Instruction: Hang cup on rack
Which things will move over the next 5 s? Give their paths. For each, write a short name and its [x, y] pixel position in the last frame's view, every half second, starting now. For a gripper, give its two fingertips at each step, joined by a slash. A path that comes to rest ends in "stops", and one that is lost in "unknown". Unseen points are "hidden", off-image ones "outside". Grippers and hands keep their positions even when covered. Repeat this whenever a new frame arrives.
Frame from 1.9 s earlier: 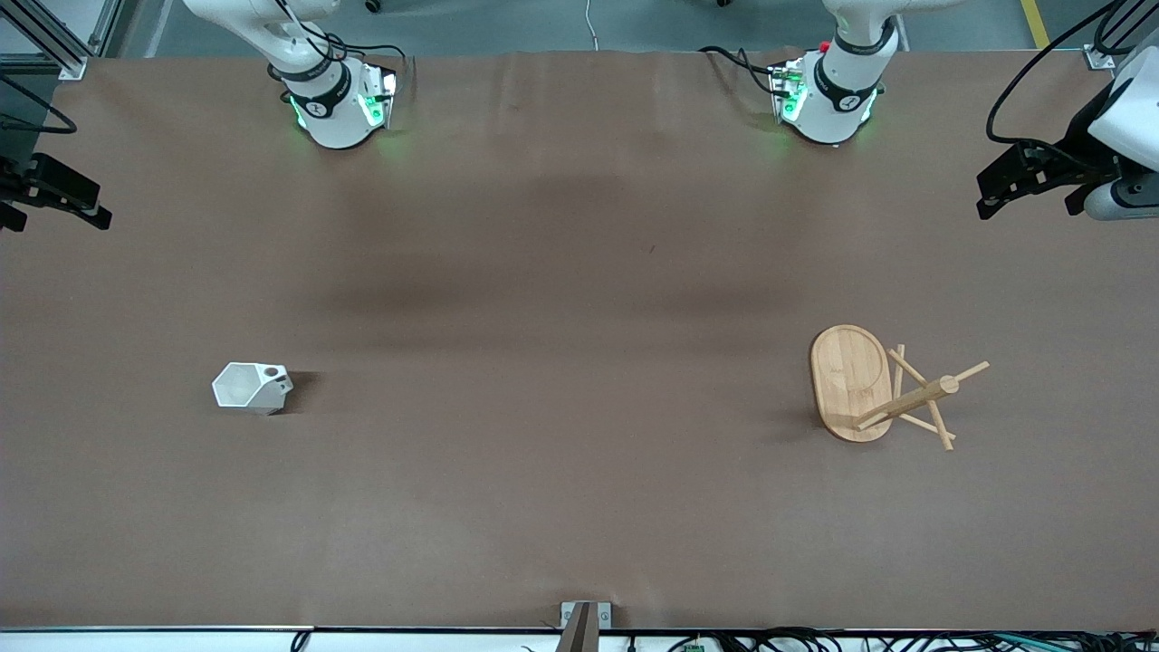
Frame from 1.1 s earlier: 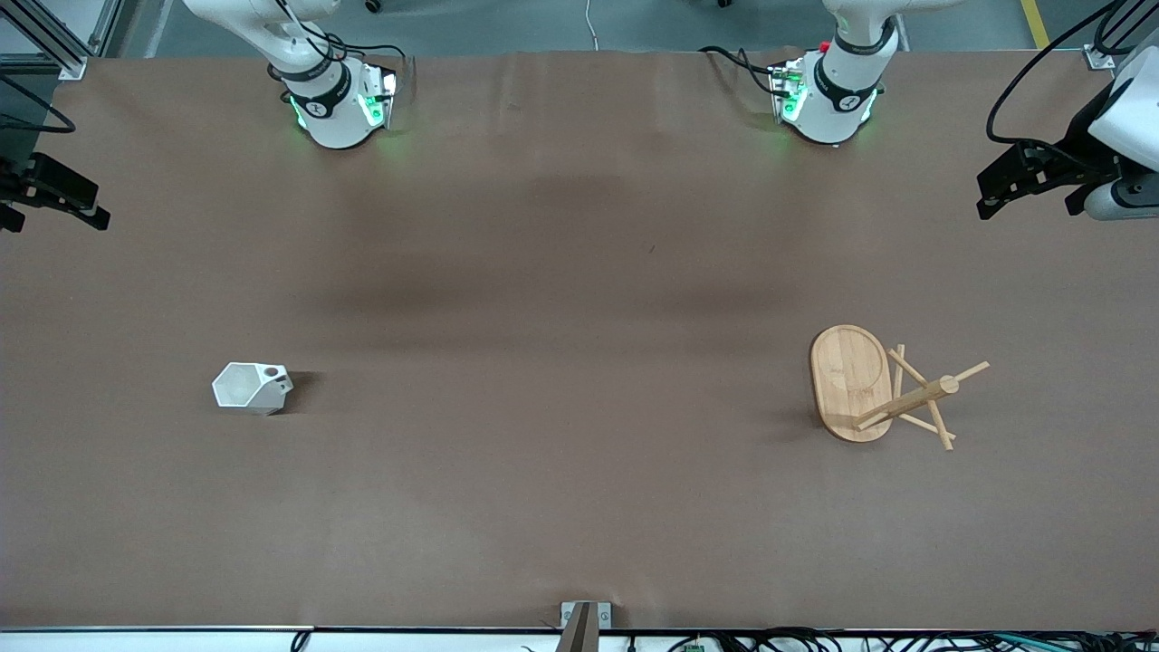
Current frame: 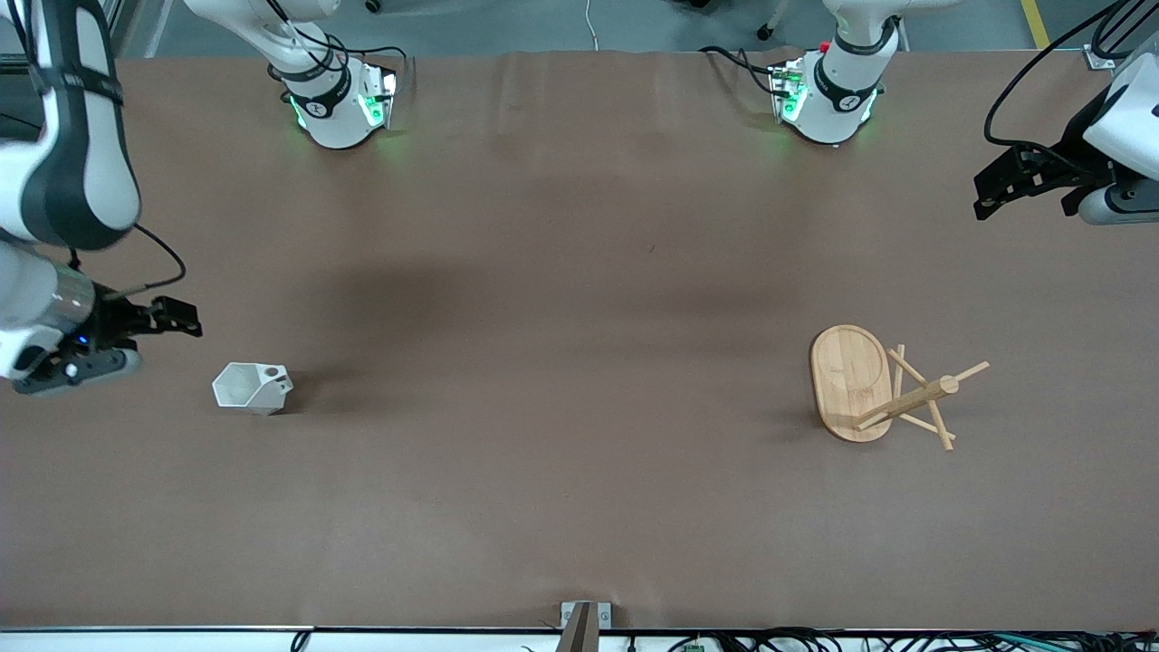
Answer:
white hexagonal cup: [252, 388] [252, 388] [252, 387] [255, 386] [257, 384] [272, 375] [369, 373] [457, 356] [504, 316] [540, 271] [571, 233]
robot's left gripper: [981, 214]/[1061, 210] [980, 212]/[1060, 208] [977, 212]/[1058, 208] [976, 212]/[1057, 208] [969, 212]/[1050, 209] [972, 213]/[1054, 211] [969, 212]/[1050, 210] [918, 202]/[998, 209] [739, 151]/[805, 190] [636, 159]/[681, 211] [584, 167]/[620, 221]
robot's right gripper: [134, 345]/[194, 329] [164, 381]/[217, 359] [190, 398]/[237, 376] [205, 403]/[245, 384] [227, 398]/[238, 392] [237, 383]/[239, 382] [343, 381]/[344, 381] [439, 365]/[441, 364] [512, 327]/[513, 326] [538, 269]/[538, 269] [561, 241]/[561, 239]

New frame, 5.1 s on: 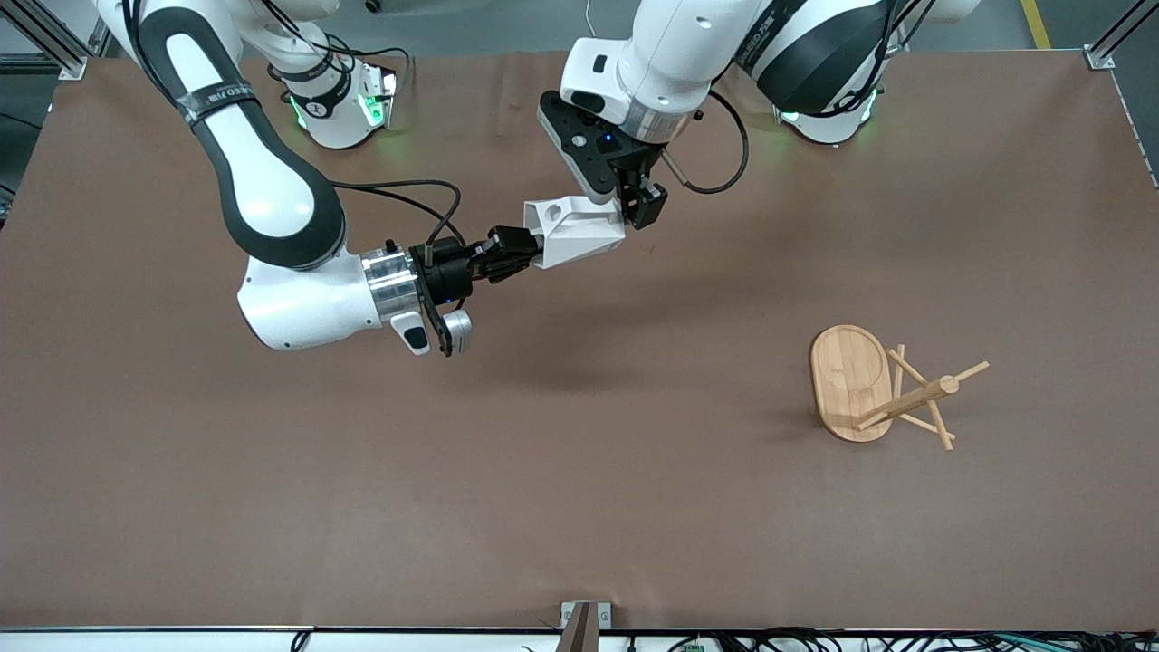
white hexagonal cup: [574, 230] [573, 227] [573, 224] [576, 222] [579, 220] [581, 217] [584, 216] [590, 230] [648, 270] [716, 304] [778, 323]
robot's left gripper: [583, 167]/[618, 222] [587, 169]/[617, 226] [592, 179]/[620, 236] [597, 186]/[624, 243] [598, 188]/[625, 247] [592, 185]/[617, 243] [592, 191]/[611, 237] [595, 200]/[624, 242] [643, 235]/[686, 266] [700, 266]/[749, 284] [769, 292]/[816, 305]
robot's right gripper: [562, 239]/[563, 238] [562, 238]/[563, 237] [563, 237]/[564, 235] [565, 234]/[565, 233] [569, 232]/[569, 231] [575, 227]/[576, 225] [579, 228]/[579, 226] [572, 238]/[579, 219] [487, 305]/[500, 273] [334, 377]/[369, 351] [155, 382]/[209, 361]

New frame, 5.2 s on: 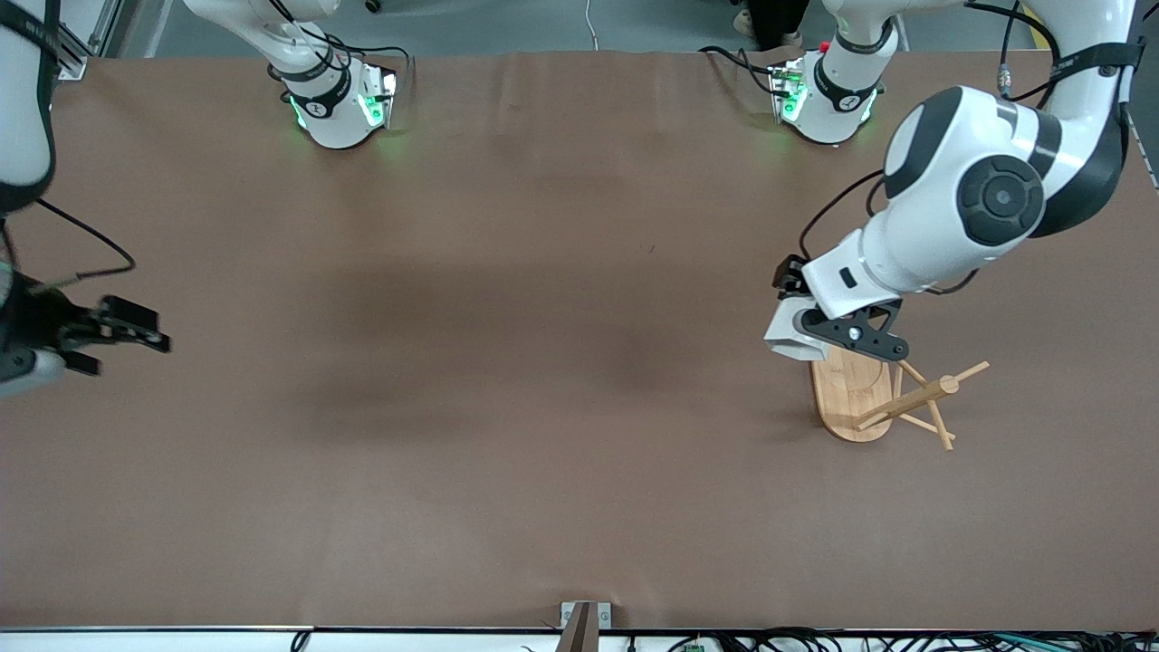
white hexagonal cup: [799, 328] [823, 338] [831, 338] [841, 336] [851, 337] [849, 349] [851, 357] [858, 361] [866, 364] [874, 367] [880, 372]
robot's left gripper: [784, 294]/[829, 310] [814, 305]/[856, 326] [821, 306]/[862, 327] [831, 304]/[872, 324] [840, 302]/[882, 323] [839, 316]/[879, 337] [837, 324]/[876, 347] [842, 326]/[881, 349] [856, 329]/[895, 352] [865, 332]/[905, 355] [871, 336]/[910, 358]
robot's right gripper: [100, 367]/[165, 346] [13, 261]/[95, 258] outside/[77, 210] outside/[78, 222] outside/[78, 224] outside/[82, 225] outside/[81, 227] stops

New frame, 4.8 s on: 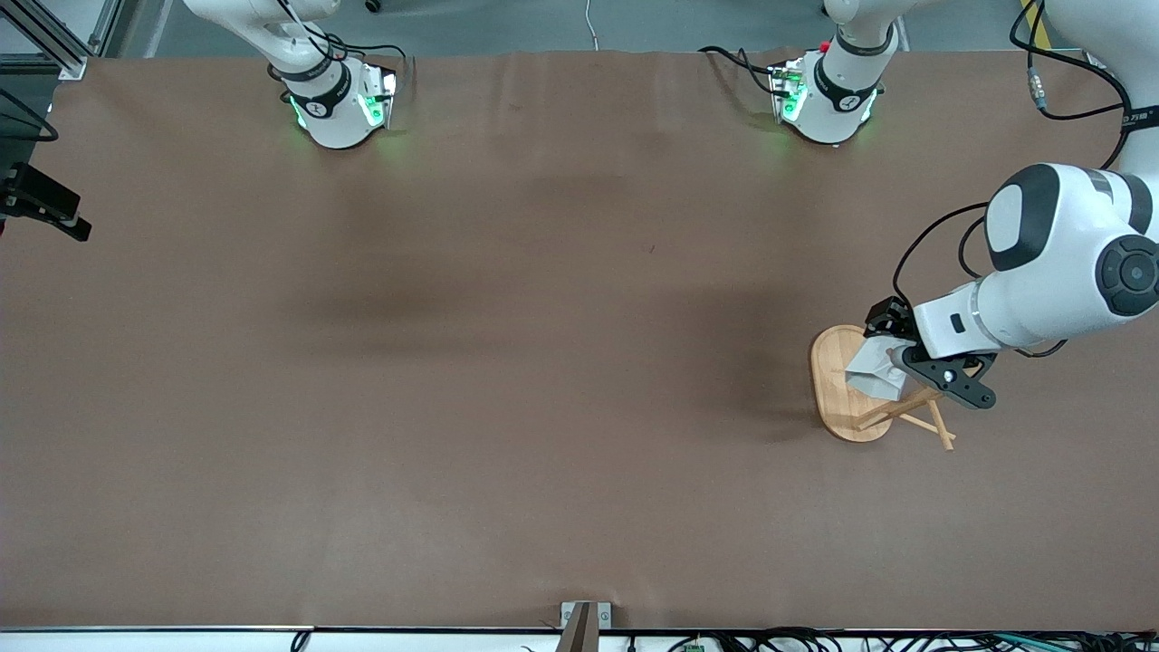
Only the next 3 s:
white hexagonal cup: [878, 368] [882, 376] [884, 387] stops
robot's left gripper: [869, 333]/[909, 356] [869, 337]/[911, 361] [869, 337]/[919, 366] [898, 313]/[960, 335] [914, 285]/[983, 290] [961, 266]/[1036, 267] [941, 224]/[1023, 226]

